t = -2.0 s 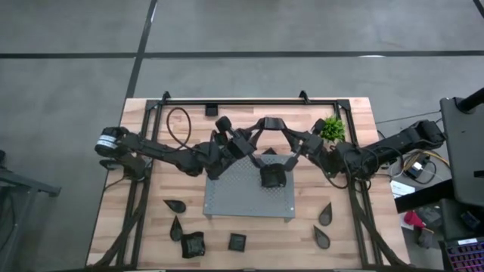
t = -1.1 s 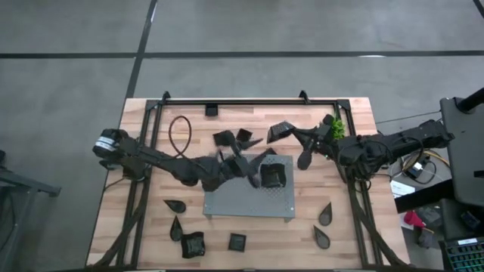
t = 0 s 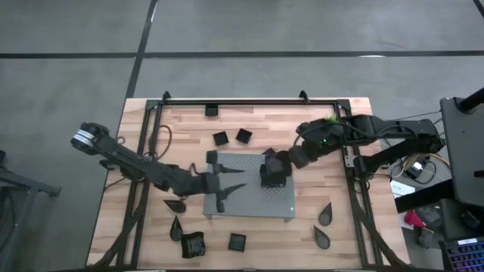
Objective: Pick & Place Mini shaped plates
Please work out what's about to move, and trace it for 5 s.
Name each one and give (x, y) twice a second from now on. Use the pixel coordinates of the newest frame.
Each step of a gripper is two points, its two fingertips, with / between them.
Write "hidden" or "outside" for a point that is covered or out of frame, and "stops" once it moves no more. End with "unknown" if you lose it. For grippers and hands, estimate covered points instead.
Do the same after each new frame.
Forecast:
black wavy square dish: (278, 163) (276, 167) (274, 171) (273, 173) stops
robot's left gripper: (243, 170)/(245, 182) (227, 167)/(228, 180) stops
robot's right gripper: (287, 160)/(287, 160) (284, 168)/(284, 168) (284, 167)/(284, 167) (284, 167)/(284, 167) (282, 168)/(285, 167) (287, 169)/(290, 166) (290, 177)/(291, 175) stops

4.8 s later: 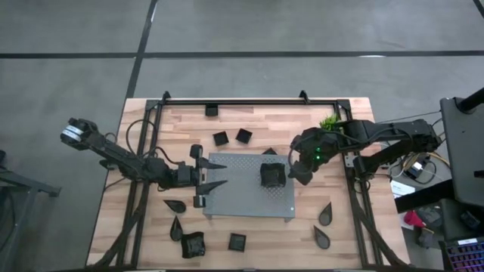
black wavy square dish: (193, 245) (193, 245) (193, 245) (193, 245) (193, 245) (193, 245) (193, 245) (193, 245) (193, 245) (200, 236) (213, 214)
robot's left gripper: (226, 167)/(227, 180) (225, 176)/(223, 190) (225, 186)/(221, 199) (212, 228)/(204, 239) (199, 231)/(197, 241) (190, 227)/(190, 236) (191, 228)/(191, 238) (191, 228)/(192, 238) (191, 233)/(192, 234) (194, 240)/(194, 240) (211, 224)/(211, 224)
robot's right gripper: (289, 177)/(290, 175) (285, 181)/(286, 179) (280, 190)/(280, 187) (278, 198)/(278, 196) (277, 205)/(276, 202) (274, 207)/(273, 204) stops

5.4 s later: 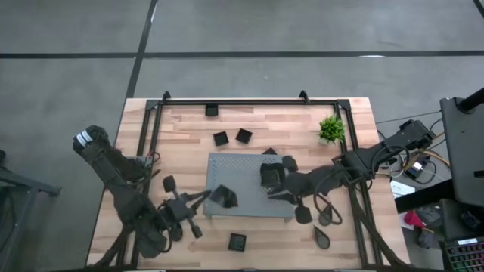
black wavy square dish: (223, 196) (226, 164) (235, 157) (241, 156) (241, 156) (241, 156) (246, 159) (255, 163) (269, 167) (274, 168) (274, 171)
robot's left gripper: (212, 190)/(212, 190) (213, 162)/(213, 162) (222, 153)/(222, 153) (228, 153)/(228, 153) (229, 153)/(229, 153) (233, 158)/(233, 158) (232, 164)/(234, 168) (232, 167)/(237, 177) (239, 187)/(241, 197) (231, 210)/(230, 221) (226, 207)/(225, 218)
robot's right gripper: (269, 197)/(268, 195) (260, 180)/(260, 175) (254, 174)/(256, 165) (249, 172)/(251, 164) (248, 166)/(249, 159) (249, 162)/(249, 162) (258, 157)/(258, 157) (265, 158)/(265, 158) (280, 163)/(280, 163) (287, 166)/(287, 166) (285, 170)/(285, 170)

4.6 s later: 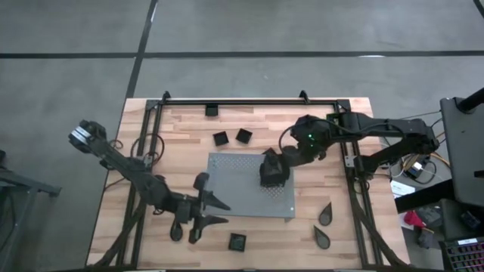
robot's left gripper: (230, 209)/(228, 220) (226, 207)/(225, 218) (226, 207)/(224, 219) (226, 207)/(225, 219) (227, 208)/(225, 219) (227, 208)/(225, 219) (218, 222)/(214, 233) (220, 234)/(216, 244) (225, 239)/(223, 249) (228, 247)/(226, 257) (228, 252)/(227, 260)
robot's right gripper: (287, 167)/(287, 167) (285, 171)/(285, 171) (284, 172)/(284, 172) (282, 172)/(283, 172) (282, 174)/(285, 174) (280, 177)/(282, 175) (287, 200)/(286, 197) (288, 211)/(287, 208) (287, 218)/(286, 214) stops

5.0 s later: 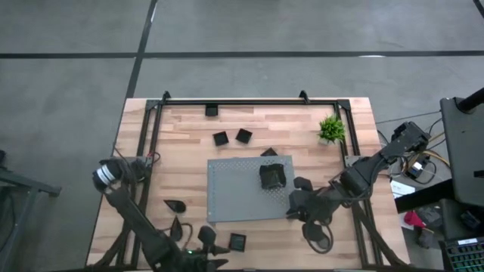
small black square dish: (237, 243) (237, 243) (237, 243) (237, 243) (237, 241) (240, 241) (242, 240) (245, 240) (246, 218) (247, 197) (245, 183)
robot's left gripper: (228, 252)/(227, 260) (231, 252)/(230, 260) (232, 250)/(231, 258) (234, 245)/(233, 253) (235, 245)/(234, 248) (236, 252)/(236, 252) (240, 259)/(240, 259) (243, 247)/(243, 247) (244, 203)/(244, 203) (247, 192)/(247, 192) (246, 193)/(246, 193)

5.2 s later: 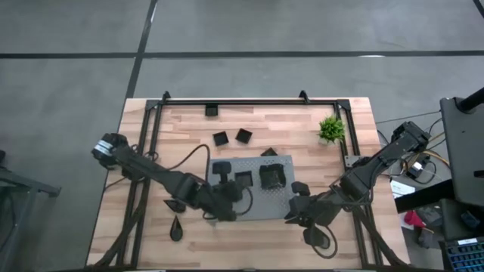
robot's left gripper: (243, 187)/(243, 187) (245, 189)/(245, 189) (245, 187)/(245, 190) (248, 196)/(249, 202) (251, 222)/(251, 229) (245, 238)/(244, 245) (239, 246)/(238, 254) (238, 249)/(237, 257) (238, 249)/(237, 257) (236, 247)/(234, 254) (231, 245)/(229, 253)
robot's right gripper: (286, 223)/(285, 220) (286, 223)/(286, 220) (286, 223)/(286, 220) (285, 222)/(285, 219) (285, 220)/(285, 218) (292, 202)/(292, 202) (302, 154)/(302, 154) (301, 121)/(305, 118) (286, 123)/(290, 120) (282, 124)/(285, 121) (281, 132)/(283, 129)

